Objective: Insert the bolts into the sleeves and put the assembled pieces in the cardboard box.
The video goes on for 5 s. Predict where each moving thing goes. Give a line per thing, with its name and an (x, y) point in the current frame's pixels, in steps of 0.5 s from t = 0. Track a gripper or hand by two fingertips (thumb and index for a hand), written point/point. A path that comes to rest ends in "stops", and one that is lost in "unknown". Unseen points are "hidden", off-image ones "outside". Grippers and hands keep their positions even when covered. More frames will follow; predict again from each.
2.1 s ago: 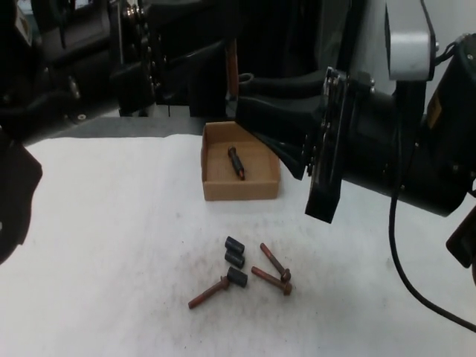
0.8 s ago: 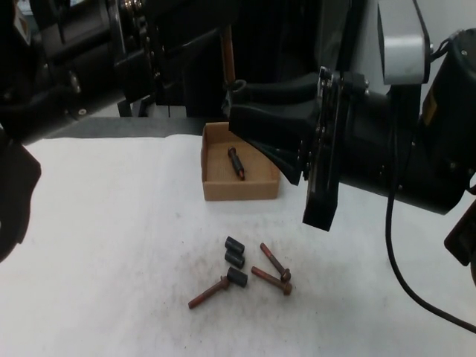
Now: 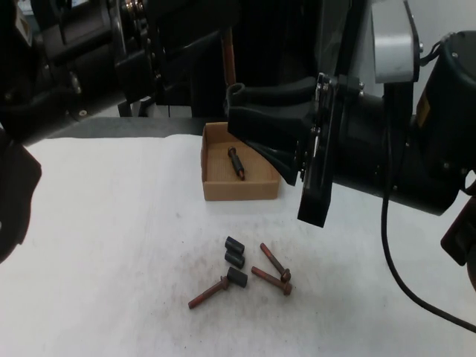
rusty bolt: (228, 43) (230, 46) (234, 84) (263, 92) (241, 122) (254, 144) (253, 167) (248, 170) stops
black sleeve: (237, 102) (233, 78) (232, 79) (261, 79) (238, 114) (251, 136) (253, 167) (248, 171) stops
left gripper: (238, 10)/(231, 19) (239, 12)/(233, 20) (242, 20)/(228, 29) (192, 6)/(178, 17) (178, 103)/(165, 105) (174, 141)/(161, 140) (174, 147)/(159, 147) (183, 283)/(193, 235) (214, 288)/(199, 263) (227, 302)/(198, 288) (218, 322)/(191, 301)
right gripper: (228, 120)/(236, 100) (225, 94)/(232, 76) (224, 94)/(232, 76) (252, 88)/(259, 74) (234, 118)/(238, 106) (251, 142)/(242, 128) (254, 144)/(240, 129) (265, 147)/(268, 132) (316, 176)/(323, 163) (347, 208)/(356, 196) (351, 226)/(358, 215)

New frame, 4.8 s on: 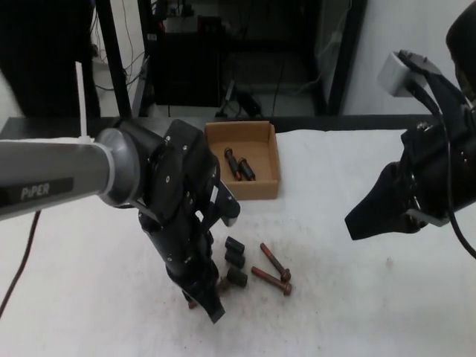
rusty bolt: (209, 293) (209, 293) (209, 295) (207, 294) (187, 277) (127, 200) (67, 123) (67, 153) (67, 163) stops
left gripper: (219, 318)/(190, 299) (218, 327)/(193, 304) (226, 330)/(202, 308) (228, 327)/(205, 303) (208, 313)/(189, 279) (152, 231)/(136, 193) (97, 150)/(83, 107) (93, 180)/(80, 138) (94, 191)/(80, 149) stops
right gripper: (349, 229)/(356, 218) (353, 222)/(360, 212) (353, 222)/(360, 212) (353, 222)/(360, 212) (341, 222)/(347, 211) (283, 230)/(287, 215) (225, 238)/(226, 219) (224, 255)/(228, 227) (227, 265)/(229, 231) (233, 269)/(231, 237) (234, 269)/(233, 238)

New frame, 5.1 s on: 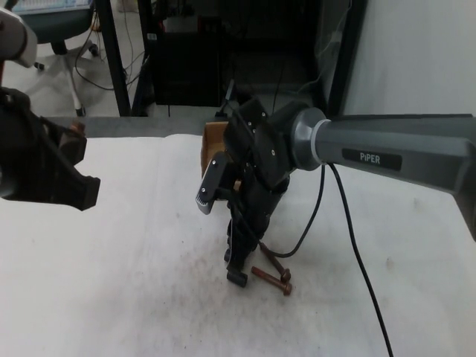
rusty bolt: (67, 164) (67, 164) (97, 36) (166, 1) hidden hidden hidden (204, 15) (211, 10) (210, 6) (210, 6)
black sleeve: (235, 244) (235, 243) (240, 154) (243, 127) (206, 106) (206, 100) (205, 93) (205, 86) (207, 87) (208, 79) (217, 73)
left gripper: (94, 193)/(80, 150) (94, 193)/(80, 150) (110, 11)/(97, 18) outside outside outside outside (211, 0)/(202, 0) (217, 0)/(207, 0) stops
right gripper: (234, 268)/(233, 238) (232, 271)/(232, 237) (237, 173)/(238, 150) (238, 140)/(241, 120) (197, 124)/(206, 102) (197, 117)/(206, 95) (196, 110)/(205, 88) (196, 103)/(205, 81) (198, 103)/(207, 82) (198, 95)/(207, 75) (206, 88)/(216, 68)

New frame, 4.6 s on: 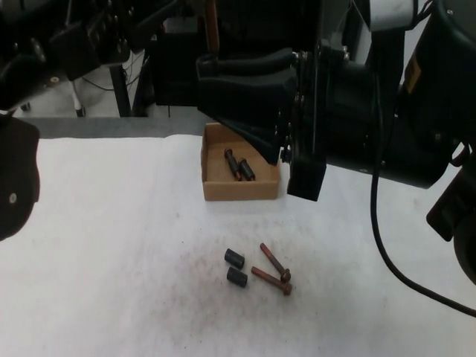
rusty bolt: (210, 5) (210, 6) (211, 9) (212, 11) (211, 9) (212, 9) (214, 12) (219, 44) (230, 82) (253, 85) (248, 129)
black sleeve: (208, 77) (219, 71) (223, 71) (220, 75) (222, 72) (221, 72) (220, 70) (220, 68) (227, 65) (250, 74) (246, 121)
left gripper: (216, 0)/(207, 0) (216, 0)/(207, 0) (217, 0)/(208, 0) (218, 0)/(209, 0) (218, 0)/(209, 0) (219, 0)/(210, 0) (222, 0)/(212, 0) (224, 0)/(211, 0) (215, 0)/(195, 1) (179, 26)/(165, 31) (151, 155)/(134, 151)
right gripper: (198, 94)/(207, 73) (209, 87)/(218, 67) (212, 87)/(222, 67) (210, 91)/(220, 71) (213, 88)/(222, 68) (211, 88)/(221, 68) (210, 86)/(220, 66) (211, 82)/(220, 63) (218, 78)/(226, 61) (241, 80)/(246, 67) (243, 131)/(240, 113)

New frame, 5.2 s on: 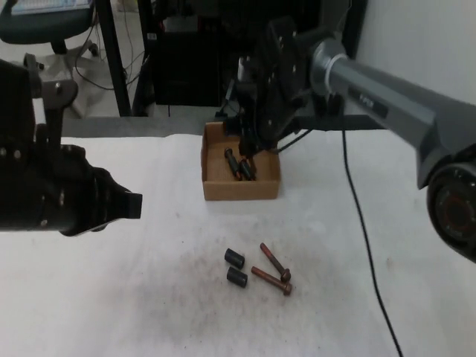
bolt with black sleeve: (234, 164) (234, 164) (225, 173) (225, 173) (225, 173) hidden hidden hidden hidden hidden hidden
rusty bolt: (246, 147) (238, 155) (226, 152) (226, 152) (226, 152) hidden hidden hidden hidden hidden hidden
black sleeve: (245, 140) (238, 155) (232, 152) (232, 152) (232, 152) hidden hidden hidden hidden hidden hidden
rusty bolt: (272, 280) (272, 280) (272, 280) (272, 280) (272, 280) (272, 280) (272, 280) (273, 280) (274, 279) (275, 278) (283, 288)
left gripper: (140, 206)/(122, 199) (142, 209)/(124, 201) (161, 257)/(181, 229) (202, 260)/(212, 231) (243, 263)/(243, 233) (258, 334)/(263, 299) (258, 311)/(268, 286) (261, 313)/(270, 285) (263, 316)/(272, 284) (266, 318)/(274, 283) (283, 326)/(283, 291)
right gripper: (244, 151)/(237, 132) (248, 140)/(228, 120) (280, 77)/(270, 58) (302, 157)/(300, 137) (325, 237)/(331, 216) (346, 243)/(353, 222) (367, 215)/(373, 205) (367, 224)/(373, 213) (367, 233)/(373, 222) (367, 242)/(373, 231) (367, 241)/(374, 229)

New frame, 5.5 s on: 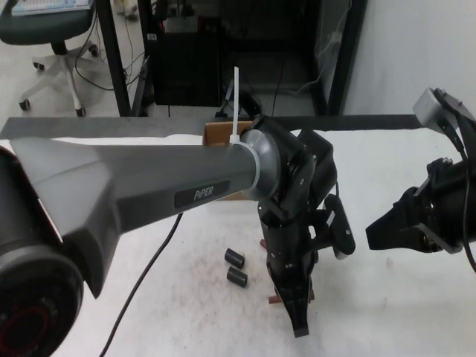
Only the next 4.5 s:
rusty bolt: (292, 297) (292, 302) (291, 304) (291, 304) (289, 298) (210, 131) (127, 182) (99, 220) (91, 224) (89, 226)
left gripper: (301, 334)/(293, 300) (300, 336)/(293, 303) (298, 338)/(292, 305) (296, 339)/(292, 306) (303, 338)/(293, 301) (242, 145)/(216, 125) (152, 182)/(135, 161) (121, 245)/(112, 207) (116, 255)/(105, 212) (116, 259)/(106, 214)
right gripper: (368, 239)/(375, 228) (368, 239)/(375, 228) (378, 232)/(385, 221) (395, 219)/(402, 208) (396, 220)/(402, 210) (382, 200)/(388, 190) (280, 177)/(287, 165) (253, 190)/(260, 170) (238, 223)/(242, 195) (230, 257)/(232, 222)
human hand: outside outside outside outside outside outside outside (179, 22)/(183, 32) (214, 18)/(216, 28) (272, 12)/(272, 21)

